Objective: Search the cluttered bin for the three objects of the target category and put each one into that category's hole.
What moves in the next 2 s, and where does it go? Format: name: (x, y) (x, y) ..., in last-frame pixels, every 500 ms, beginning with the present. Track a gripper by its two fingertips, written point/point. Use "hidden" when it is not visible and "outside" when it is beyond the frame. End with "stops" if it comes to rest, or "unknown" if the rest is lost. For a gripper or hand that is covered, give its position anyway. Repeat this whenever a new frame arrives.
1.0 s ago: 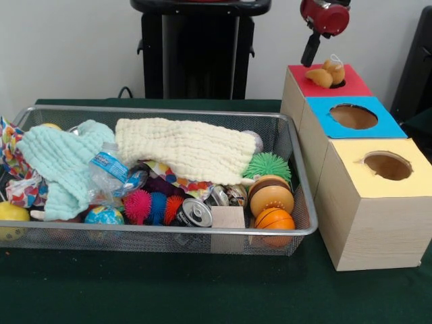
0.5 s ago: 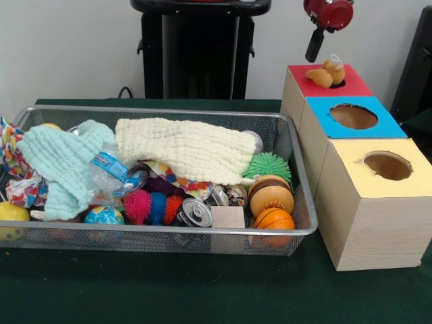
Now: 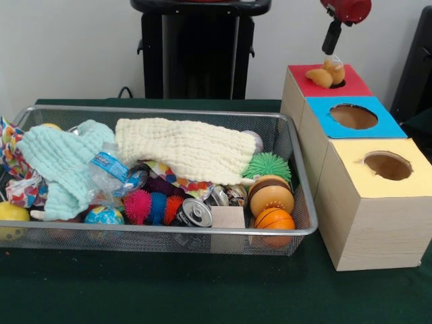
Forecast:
tan squishy toy with white loop: (327, 74) (326, 77) (324, 83) hidden hidden
gripper: (326, 51)/(326, 51) (316, 65)/(316, 65) (312, 78)/(312, 78) (322, 90)/(322, 90) (323, 88)/(323, 88)

